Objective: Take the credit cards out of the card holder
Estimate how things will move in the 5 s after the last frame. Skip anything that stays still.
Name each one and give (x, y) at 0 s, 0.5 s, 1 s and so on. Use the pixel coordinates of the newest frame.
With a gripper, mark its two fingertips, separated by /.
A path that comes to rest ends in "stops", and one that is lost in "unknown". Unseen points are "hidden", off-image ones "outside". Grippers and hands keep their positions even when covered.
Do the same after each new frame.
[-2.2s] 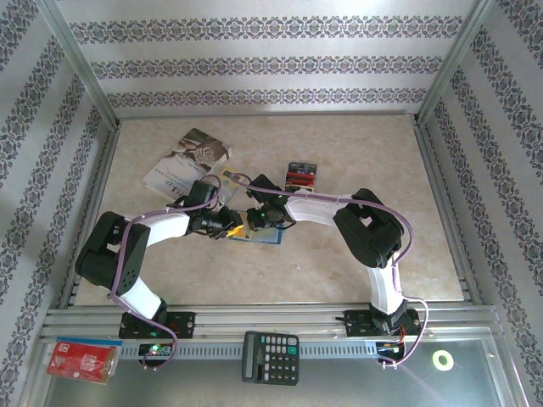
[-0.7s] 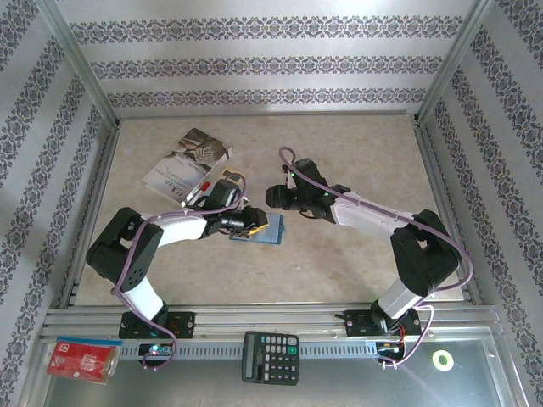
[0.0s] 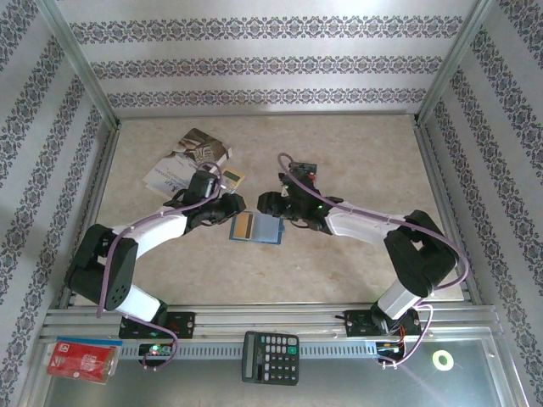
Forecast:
robot's left gripper: (239, 210)/(245, 207) (229, 216)/(235, 213) (233, 218)/(237, 217) (233, 220)/(237, 219) (234, 224)/(236, 223) stops
robot's right gripper: (260, 203)/(271, 206) (249, 219)/(256, 223) (251, 225)/(255, 227) stops

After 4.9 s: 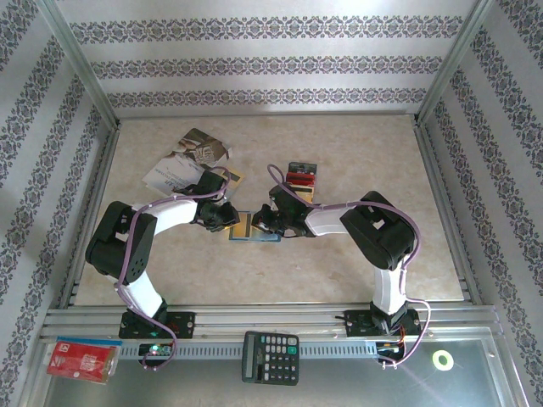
blue card holder: (255, 226) (260, 226) (256, 226) (256, 226) (255, 226) (256, 224) (260, 222) (264, 220) stops
gold credit card: (243, 226) (251, 225) (248, 225) (251, 225) (252, 224) (262, 214) (276, 198) (290, 181) (296, 178) (298, 183) (299, 187)
robot's left gripper: (232, 225)/(237, 223) (232, 220)/(236, 218) (240, 225)/(243, 224) (240, 225)/(243, 224) (241, 225)/(243, 225) (230, 208)/(245, 204) (206, 181)/(232, 176) (181, 196)/(210, 186) (184, 199)/(212, 190) stops
robot's right gripper: (253, 224)/(253, 224) (261, 224)/(261, 224) (258, 222)/(258, 222) (258, 224)/(260, 225) (257, 223)/(257, 223) (280, 204)/(280, 204) (296, 175)/(296, 175) (299, 167)/(299, 167) (300, 173)/(300, 173) (301, 179)/(301, 178) (303, 181)/(303, 181)

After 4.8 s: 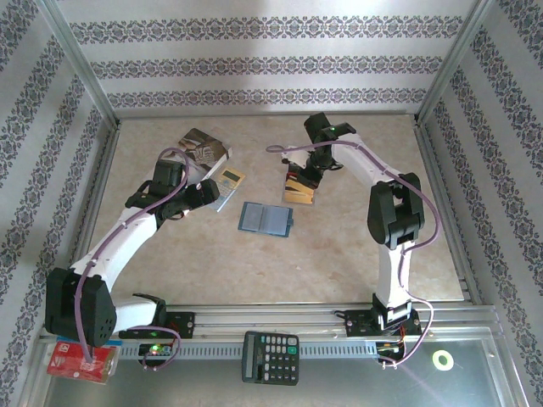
robot's left gripper: (187, 201)/(214, 191) (189, 202)/(215, 192) (195, 203)/(220, 193) (195, 202)/(220, 192) (191, 208)/(216, 197) (192, 210)/(217, 198) (192, 212)/(217, 200) (195, 214)/(219, 202) (222, 220)/(233, 214) (243, 229)/(247, 226) (248, 230)/(250, 228)
robot's right gripper: (302, 182)/(302, 182) (302, 183)/(304, 179) (297, 171)/(301, 167) (264, 208)/(272, 204) (249, 217)/(260, 212) (250, 222)/(262, 218) (255, 232)/(272, 225) (261, 230)/(271, 225) stops

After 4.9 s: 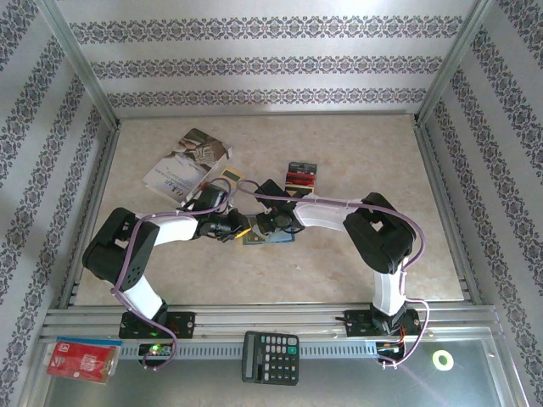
robot's left gripper: (247, 230)/(250, 228) (247, 230)/(249, 229) (249, 228)/(251, 226) (268, 224)/(272, 222) (265, 217)/(271, 215) (230, 213)/(237, 209) (242, 222)/(246, 220) (246, 223)/(249, 222) stops
robot's right gripper: (264, 227)/(270, 225) (273, 221)/(280, 219) (284, 209)/(295, 209) (288, 202)/(302, 203) (284, 203)/(297, 204) (263, 214)/(272, 215) (261, 221)/(264, 222) (262, 223)/(265, 224) stops

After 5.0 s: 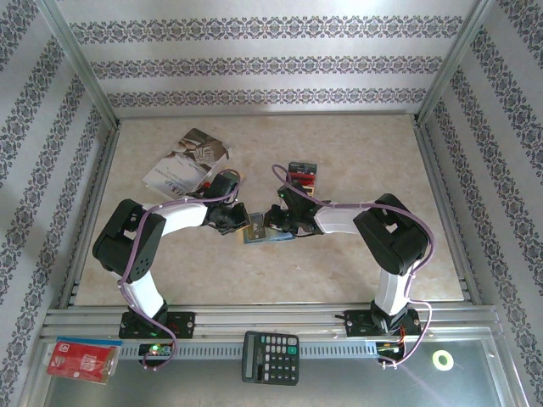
black credit card: (255, 227) (255, 227) (255, 227) (257, 226) (260, 225) (261, 224) (260, 223) (260, 222) (287, 197) (310, 167) (309, 155)
robot's left gripper: (246, 225)/(248, 225) (247, 225)/(248, 225) (247, 225)/(248, 224) (246, 225)/(249, 224) (245, 223)/(249, 222) (253, 224)/(255, 223) (251, 225)/(253, 225) (249, 224)/(253, 223) (241, 213)/(256, 208) (196, 199)/(219, 185) (191, 199)/(215, 185)
robot's right gripper: (265, 223)/(267, 224) (266, 222)/(268, 223) (264, 224)/(266, 225) (264, 224)/(264, 225) (270, 223)/(270, 223) (269, 222)/(269, 222) (264, 219)/(266, 220) (264, 220)/(265, 220) (288, 197)/(288, 197) (321, 165)/(321, 165) (308, 149)/(308, 149)

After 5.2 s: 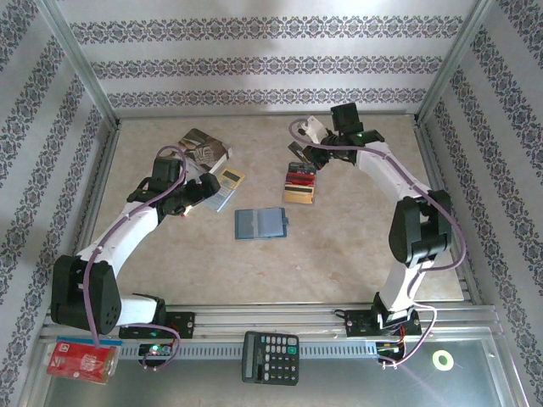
black credit card: (302, 155) (303, 163) stops
robot's left gripper: (192, 200)/(216, 186) (192, 199)/(216, 186) (191, 199)/(215, 186) (191, 199)/(215, 186) (191, 199)/(215, 187) (181, 188)/(207, 176) (146, 185)/(175, 170) (131, 202)/(162, 188) (154, 195)/(184, 193) (161, 191)/(189, 191) (161, 191)/(189, 191)
robot's right gripper: (304, 152)/(304, 152) (304, 159)/(305, 159) (307, 162)/(307, 162) (305, 162)/(305, 162) (303, 161)/(304, 155) (316, 150)/(330, 137) (346, 168)/(379, 169) (378, 195)/(409, 206) (362, 188)/(393, 193) (356, 187)/(385, 190) (357, 187)/(386, 190)

